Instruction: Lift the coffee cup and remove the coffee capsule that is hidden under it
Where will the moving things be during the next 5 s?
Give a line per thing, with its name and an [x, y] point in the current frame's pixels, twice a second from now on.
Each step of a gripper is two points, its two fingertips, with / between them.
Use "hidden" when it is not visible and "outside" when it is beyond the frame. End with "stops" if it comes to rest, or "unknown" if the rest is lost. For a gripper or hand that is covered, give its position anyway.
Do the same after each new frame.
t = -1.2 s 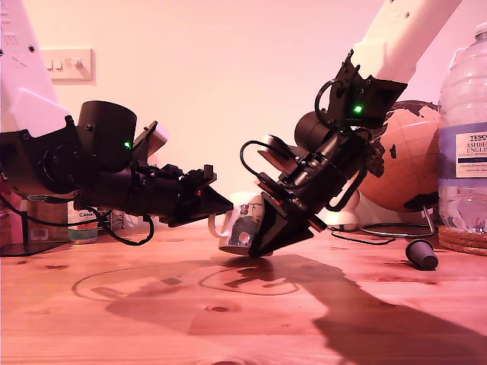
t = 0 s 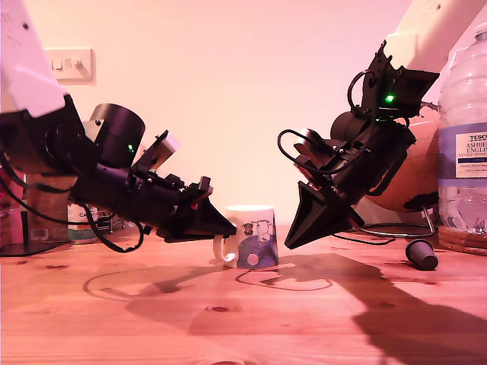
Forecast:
white patterned coffee mug: [250, 236] [244, 235] [239, 233] [225, 229] [210, 223] [206, 214] [213, 211] [219, 218] [226, 224] [225, 238] [225, 238]
robot's left gripper: [232, 238]/[236, 236] [224, 244]/[228, 242] [225, 247]/[229, 245] [220, 246]/[223, 244] [216, 245]/[218, 244] [224, 223]/[225, 221] [235, 202]/[236, 199] [242, 215]/[243, 212] [248, 220]/[249, 216] [246, 233]/[249, 221] [246, 236]/[252, 216]
robot's right gripper: [285, 249]/[285, 249] [284, 248]/[285, 248] [282, 246]/[283, 246] [277, 247]/[277, 247] [272, 246]/[272, 247] [272, 247]/[272, 247] [272, 247]/[273, 247] [278, 247]/[278, 248] [288, 247]/[288, 247] stops

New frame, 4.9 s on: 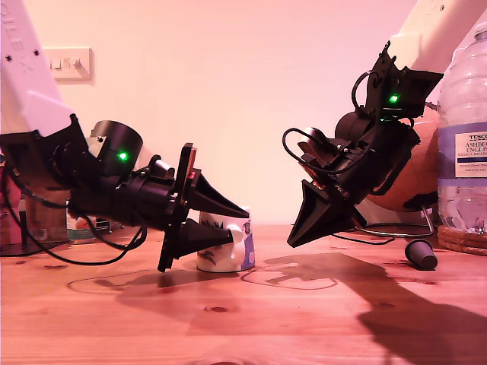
robot's left gripper: [246, 237]/[251, 218] [241, 242]/[248, 223] [229, 248]/[236, 229] [206, 211]/[209, 203] [170, 183]/[170, 183] [154, 145]/[154, 145] [153, 92]/[154, 92] [157, 96]/[157, 96] [138, 45]/[139, 45] [129, 1]/[129, 0] outside
robot's right gripper: [287, 247]/[288, 247] [287, 247]/[288, 247] [287, 246]/[288, 247] [286, 245]/[287, 246] [301, 245]/[302, 245] [303, 120]/[303, 120] [307, 81]/[307, 81] [316, 74]/[317, 74] [284, 33]/[285, 33] [282, 21]/[283, 22] [289, 28]/[290, 28]

